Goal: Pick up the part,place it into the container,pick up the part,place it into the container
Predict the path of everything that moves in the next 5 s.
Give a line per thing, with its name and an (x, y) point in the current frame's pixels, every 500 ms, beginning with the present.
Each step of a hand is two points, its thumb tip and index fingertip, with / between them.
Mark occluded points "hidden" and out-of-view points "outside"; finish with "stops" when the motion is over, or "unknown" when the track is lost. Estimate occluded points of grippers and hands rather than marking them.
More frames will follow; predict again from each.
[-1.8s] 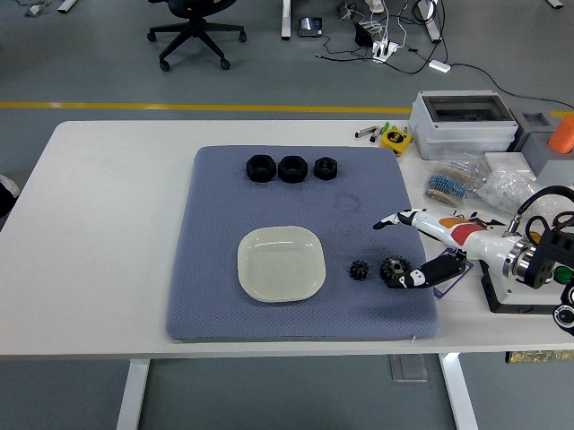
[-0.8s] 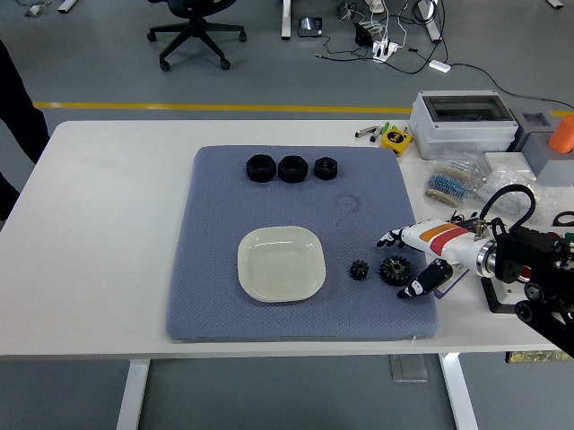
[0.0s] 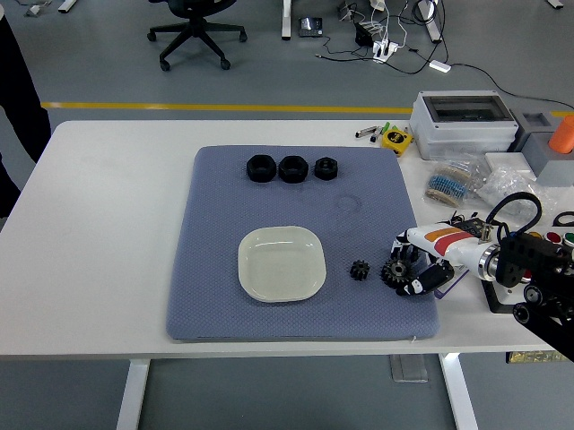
large black gear: (396, 273) (393, 271) (393, 264) (389, 251) (360, 233) (300, 218) (279, 258) (300, 277) stops
five-fingered robot hand: (398, 291)/(393, 257) (392, 288)/(392, 255) (391, 280)/(395, 248) (385, 267)/(392, 237) (356, 250)/(362, 218) (297, 238)/(300, 201) (277, 262)/(279, 230) (286, 246)/(279, 190) (321, 265)/(317, 218) (351, 281)/(349, 243) (358, 282)/(359, 253)

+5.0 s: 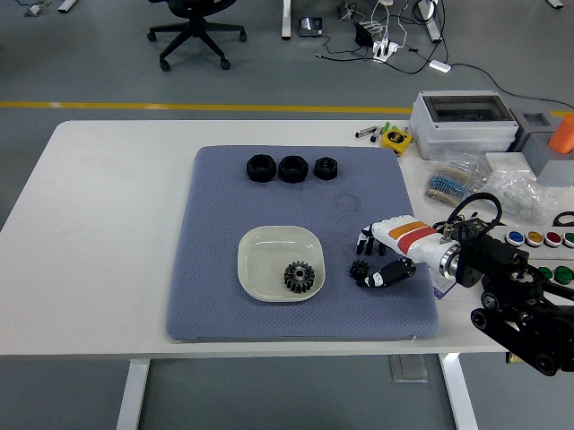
small black gear: (359, 270) (359, 270) (360, 270) (356, 273) (335, 258) (307, 257) (300, 264) (305, 266) stops
five-fingered robot hand: (358, 282)/(359, 253) (355, 282)/(361, 258) (353, 278)/(361, 260) (351, 282)/(355, 263) (330, 268)/(334, 247) (303, 269)/(305, 246) (298, 282)/(293, 254) (298, 264)/(293, 230) (292, 217)/(294, 180) (348, 131)/(364, 80) (453, 135)/(443, 91)

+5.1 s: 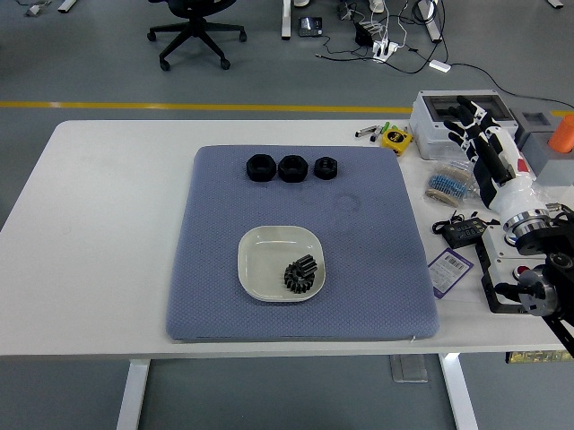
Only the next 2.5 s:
five-fingered robot hand: (476, 140)/(459, 99) (496, 133)/(474, 136) (501, 150)/(472, 153) (506, 157)/(474, 159) (509, 158)/(477, 159) (501, 163)/(471, 167)

